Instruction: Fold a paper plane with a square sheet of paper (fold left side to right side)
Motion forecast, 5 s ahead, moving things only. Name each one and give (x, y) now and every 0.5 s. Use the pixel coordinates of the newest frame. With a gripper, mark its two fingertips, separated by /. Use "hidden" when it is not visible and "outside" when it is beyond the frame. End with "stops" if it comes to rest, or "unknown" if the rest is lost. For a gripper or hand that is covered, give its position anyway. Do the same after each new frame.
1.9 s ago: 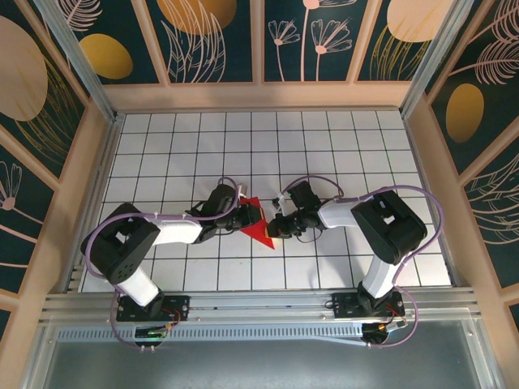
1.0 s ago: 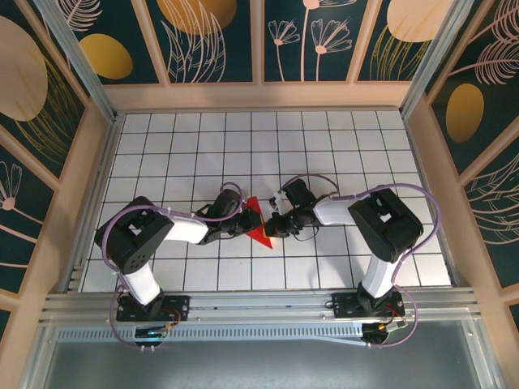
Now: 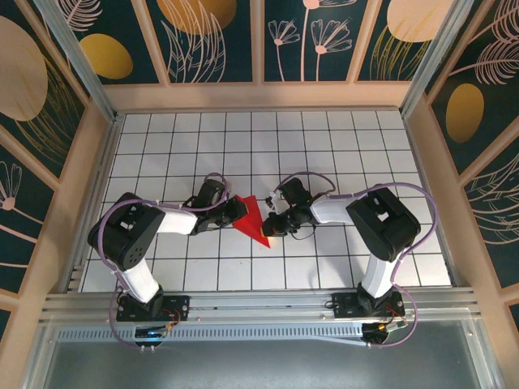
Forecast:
robot's left gripper: (243, 211)/(245, 210) (237, 204)/(239, 203) (223, 192)/(225, 191) (236, 198)/(237, 197) (242, 202)/(244, 202) (238, 201)/(240, 200) (223, 190)/(224, 189) (241, 205)/(243, 204) stops
robot's right gripper: (264, 236)/(264, 236) (263, 236)/(263, 236) (262, 235)/(262, 235) (262, 235)/(262, 235) (262, 235)/(263, 235) (263, 236)/(263, 236) (262, 235)/(263, 235) (262, 235)/(263, 235) (262, 235)/(262, 235) (269, 232)/(269, 232) (255, 219)/(255, 219)

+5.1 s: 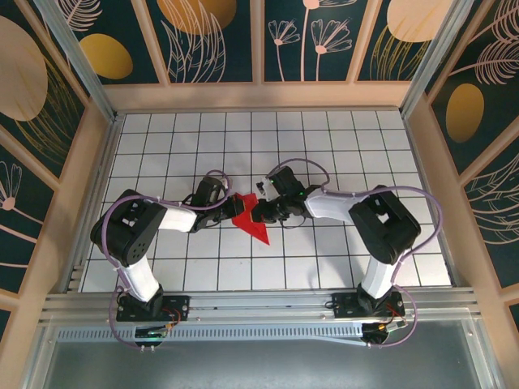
robot's left gripper: (242, 206)/(242, 206) (242, 206)/(242, 206) (242, 205)/(242, 205) (242, 205)/(242, 205) (242, 205)/(242, 205) (242, 204)/(242, 204) (241, 204)/(241, 204) (242, 203)/(242, 203) (242, 201)/(246, 200) (222, 176)/(234, 173) (200, 198)/(215, 193)
robot's right gripper: (252, 219)/(252, 219) (249, 220)/(249, 220) (249, 220)/(250, 220) (255, 227)/(255, 227) (260, 233)/(260, 233) (255, 231)/(256, 231) (261, 238)/(262, 238) (263, 240)/(263, 240) (275, 239)/(276, 239) (264, 204)/(271, 203) (254, 208)/(259, 207)

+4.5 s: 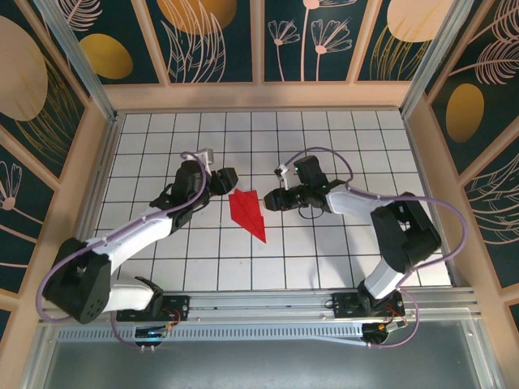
red folded paper: (247, 211) (247, 211) (247, 210) (258, 170) (255, 161) (247, 169) (242, 172) (244, 171) stops
robot's left gripper: (223, 175)/(234, 172) (200, 198)/(215, 193) (199, 196)/(215, 190) (211, 172)/(225, 170) (236, 164)/(242, 168) (239, 166)/(243, 169) (240, 166)/(243, 168) stops
robot's right gripper: (264, 204)/(271, 202) (254, 208)/(259, 207) (256, 204)/(256, 204) (276, 158)/(276, 158) (273, 160)/(273, 160) (263, 169)/(263, 168) (260, 170)/(260, 170) (257, 171)/(257, 171) (259, 168)/(259, 167) (271, 179)/(277, 171) (257, 191)/(259, 186)

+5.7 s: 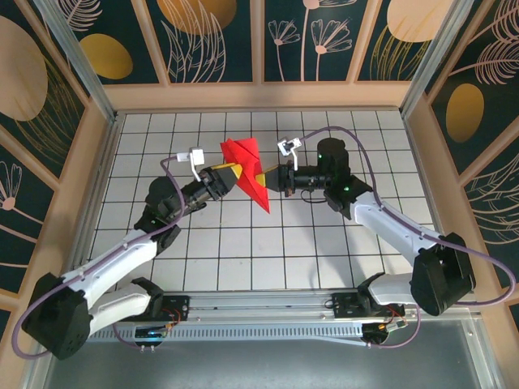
red folded paper: (247, 170) (258, 149) (277, 172) (278, 178) (278, 184) (279, 190) (279, 190) (279, 190) (279, 191) (276, 193) (263, 203)
robot's left gripper: (235, 165)/(240, 166) (186, 174)/(197, 171) (147, 192)/(163, 183) (153, 193)/(169, 185) (161, 192)/(177, 184) (178, 190)/(195, 183) (219, 191)/(233, 185) (247, 185)/(259, 179) (264, 179)/(272, 174) (266, 180)/(266, 180) (257, 188)/(257, 188)
robot's right gripper: (257, 178)/(257, 178) (261, 159)/(262, 159) (280, 179)/(280, 178) (280, 195)/(280, 195) (267, 200)/(281, 191) (260, 190)/(287, 181) (285, 177)/(312, 180) (293, 178)/(314, 185) (298, 182)/(319, 189) (305, 185)/(323, 192) (290, 193)/(305, 196)

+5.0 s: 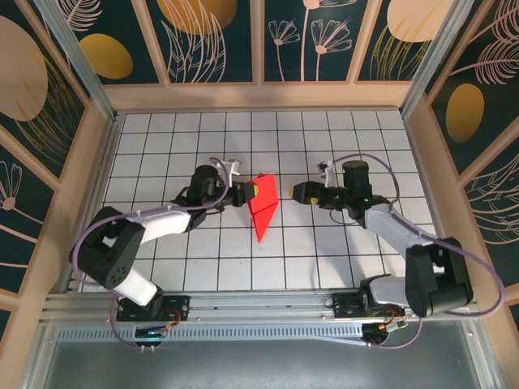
red folded paper: (263, 203) (255, 209) (254, 212) (253, 214) (254, 216) (256, 217) stops
robot's left gripper: (257, 188)/(257, 188) (247, 195)/(247, 195) (246, 197)/(246, 197) (246, 202)/(246, 202) (234, 201)/(244, 203) (233, 199)/(245, 203) (252, 217)/(265, 225) (258, 225)/(272, 235) (251, 226)/(264, 236) (255, 225)/(266, 233) (254, 226)/(263, 232)
robot's right gripper: (290, 193)/(304, 196) (269, 210)/(277, 208) (261, 210)/(265, 207) (260, 204)/(263, 202) (263, 201)/(263, 201) (268, 201)/(268, 201) (271, 198)/(271, 198) (273, 201)/(273, 201) stops

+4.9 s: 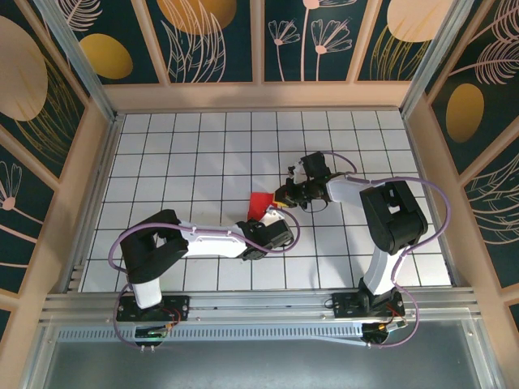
red folded paper: (259, 217) (262, 218) (264, 218) (268, 217) (277, 217) (283, 214) stops
robot's left gripper: (254, 225)/(263, 232) (258, 228)/(260, 230) (262, 230)/(262, 230) (270, 226)/(270, 226) (277, 225)/(277, 225) (282, 224)/(282, 224) (285, 222)/(285, 222) (285, 224)/(285, 224) (286, 224)/(286, 224) (285, 225)/(286, 224) (279, 222)/(284, 219)
robot's right gripper: (274, 201)/(274, 201) (274, 202)/(274, 202) (297, 180)/(305, 185) (305, 186)/(314, 191) (301, 194)/(309, 198) (297, 199)/(305, 202) (289, 202)/(296, 207) (288, 203)/(296, 208) (286, 205)/(294, 210) stops

